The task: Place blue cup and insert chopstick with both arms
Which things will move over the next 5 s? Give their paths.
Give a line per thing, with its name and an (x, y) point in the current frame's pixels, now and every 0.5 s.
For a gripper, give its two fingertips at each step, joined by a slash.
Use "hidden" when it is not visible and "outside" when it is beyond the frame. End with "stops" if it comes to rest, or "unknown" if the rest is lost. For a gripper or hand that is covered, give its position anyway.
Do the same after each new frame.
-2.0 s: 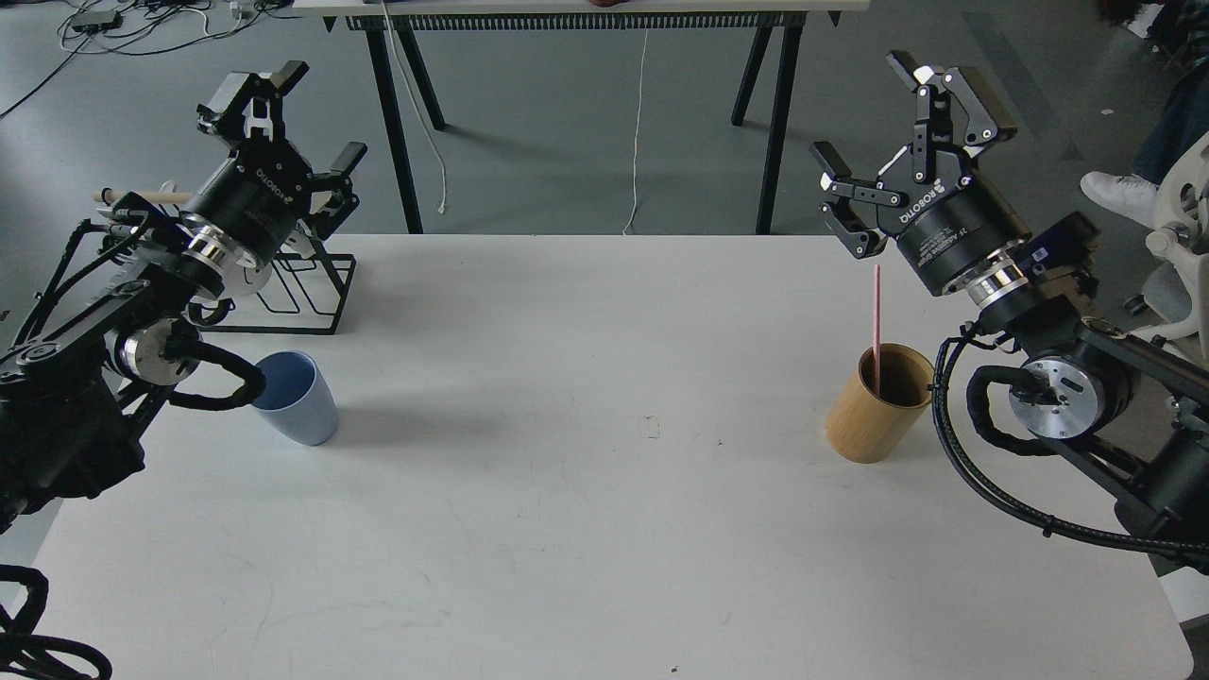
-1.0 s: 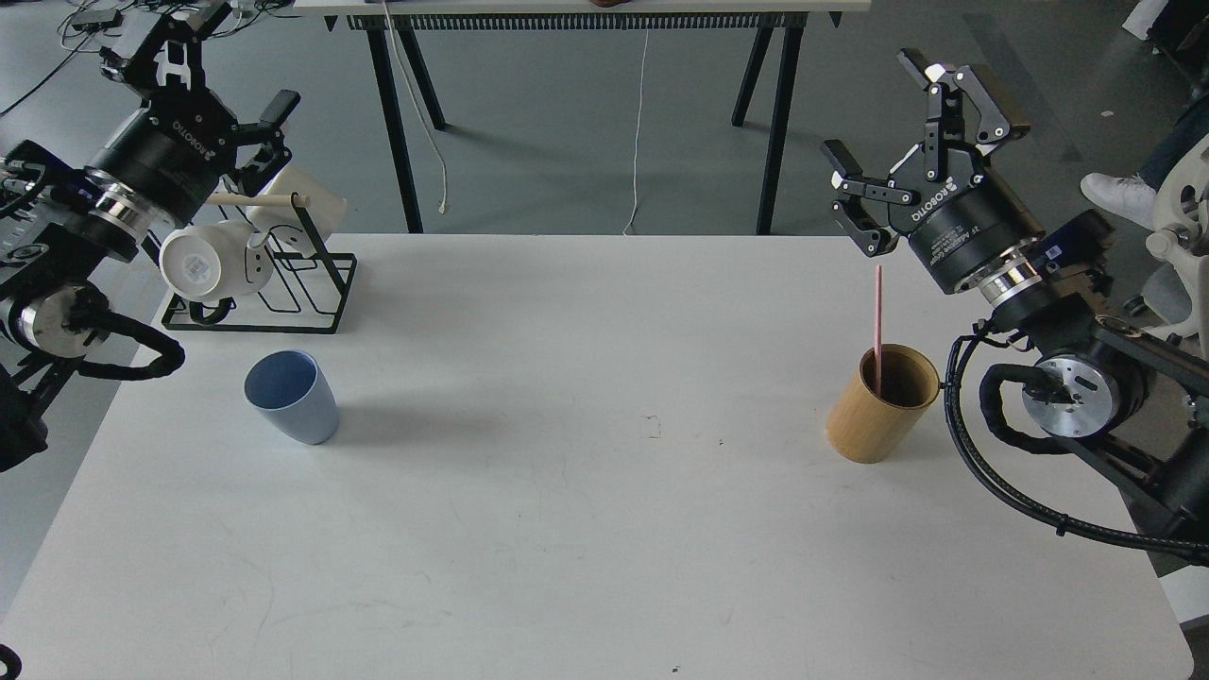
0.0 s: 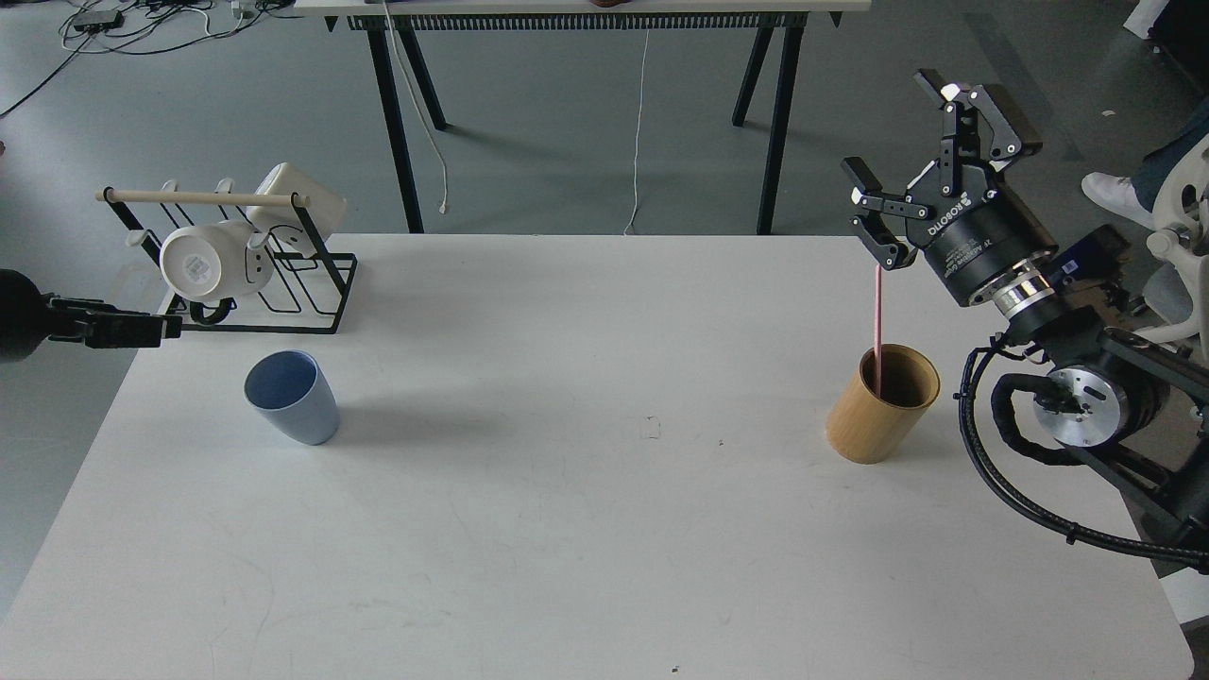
blue cup: (293, 397) (293, 397) (293, 397) (293, 397) (293, 397) (293, 397) (293, 397) (290, 400) (378, 365) (519, 329) (583, 361)
robot's left gripper: (176, 326)/(102, 312) (191, 362)/(119, 354) (215, 367)/(145, 360) (218, 357)/(149, 351) (241, 362)/(175, 356) (273, 366)/(209, 361) (281, 368)/(233, 366) (258, 389)/(256, 389) (279, 361)/(279, 361) (490, 311)/(490, 311) (563, 338)/(563, 338)
robot's right gripper: (913, 83)/(847, 162) (923, 75)/(854, 154) (935, 78)/(866, 157) (934, 70)/(864, 150) (944, 69)/(872, 149) (952, 74)/(881, 153) (954, 75)/(883, 154) (964, 78)/(893, 157) (974, 83)/(903, 162) outside/(1049, 76) outside/(1121, 80)

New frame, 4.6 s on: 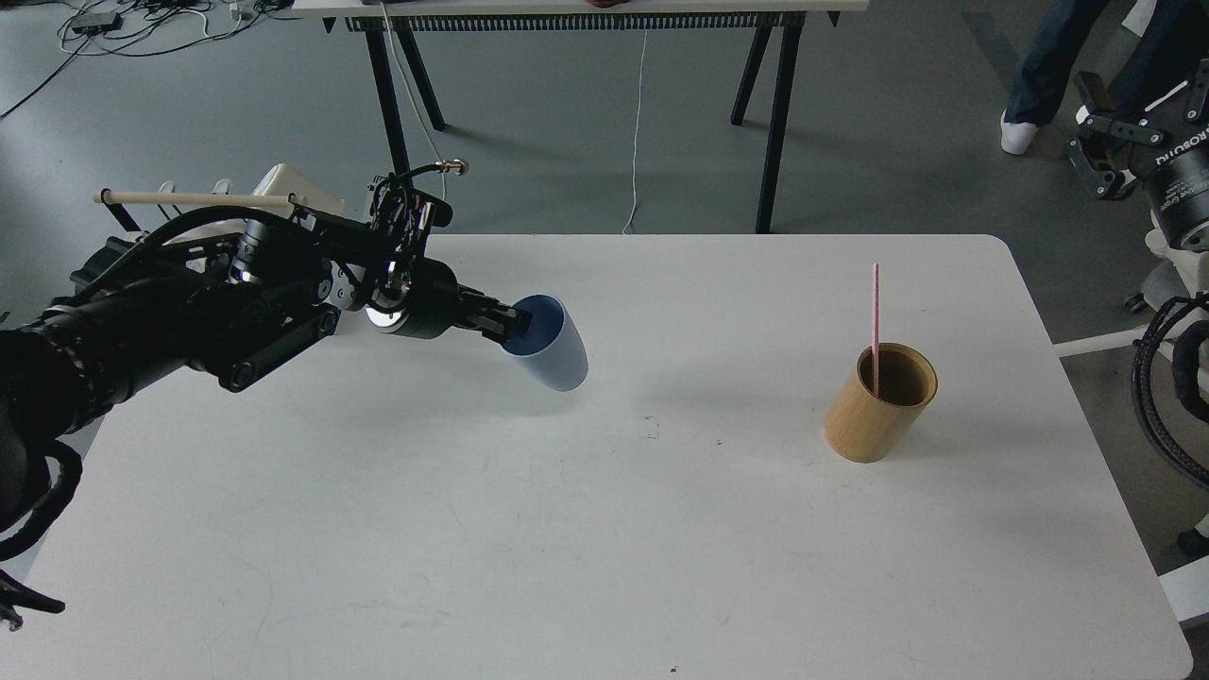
blue cup: (546, 342) (593, 367) (632, 389) (638, 399) stops
pink chopstick: (877, 351) (877, 351) (877, 351) (877, 351) (877, 351) (877, 351) (877, 351) (876, 352) (872, 354) (869, 355) (838, 289)
robot's left gripper: (519, 320)/(519, 320) (576, 346)/(576, 346) (618, 362)/(612, 356) (627, 376)/(598, 350) (585, 226)/(535, 246) (534, 135)/(540, 203) (518, 167)/(531, 234) (517, 185)/(530, 251) (516, 191)/(531, 257) (505, 191)/(522, 257) (499, 191)/(520, 257)
robot's right gripper: outside/(1082, 76) outside/(1123, 82) outside/(1128, 85) outside/(1127, 85) (1151, 37)/(1115, 112) (991, 241)/(1042, 243) (864, 315)/(911, 304) (830, 304)/(855, 298) (834, 310)/(849, 305) (838, 304)/(844, 303) (885, 260)/(890, 258)

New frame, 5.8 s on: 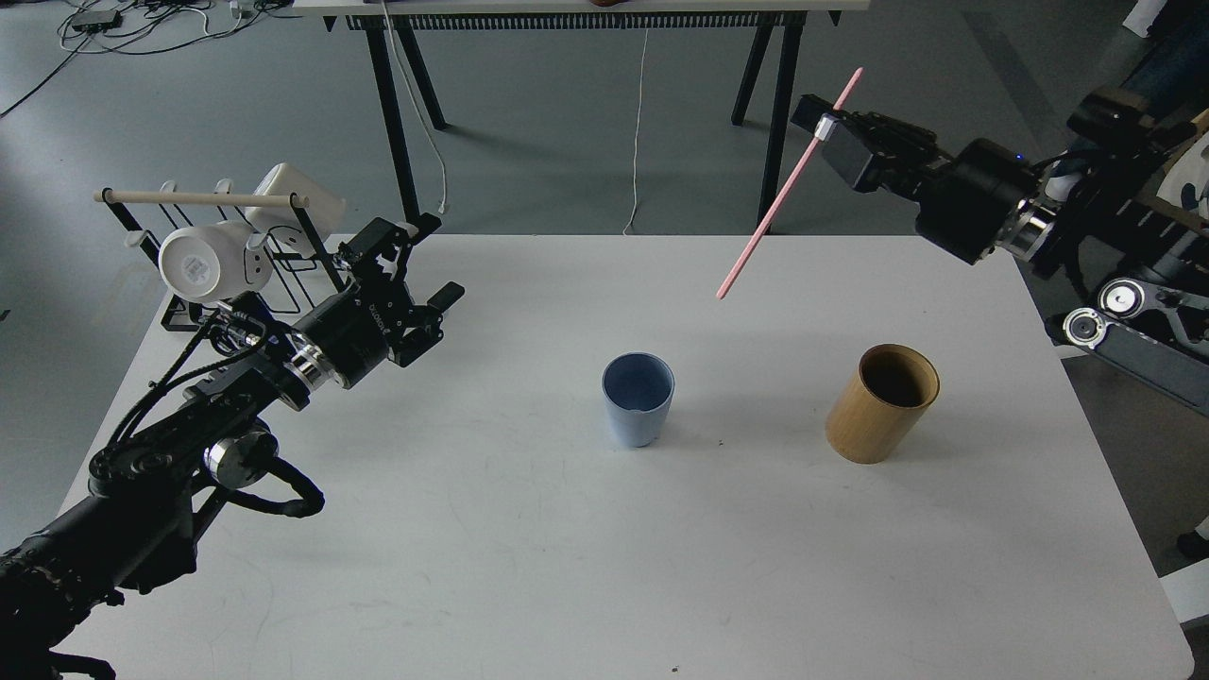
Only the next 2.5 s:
pink chopstick: (790, 183) (680, 269) (649, 327) (633, 346) (618, 354) (608, 359)
robot's left gripper: (439, 229)/(461, 292) (431, 249)/(452, 311) (431, 256)/(452, 318) (416, 230)/(444, 292) (381, 153)/(429, 221) (317, 60)/(383, 137)
robot's right gripper: (814, 105)/(815, 105) (655, 204)/(656, 203) (625, 255)/(658, 237) (631, 193)/(679, 187) outside/(916, 72) (1029, 62)/(958, 139)

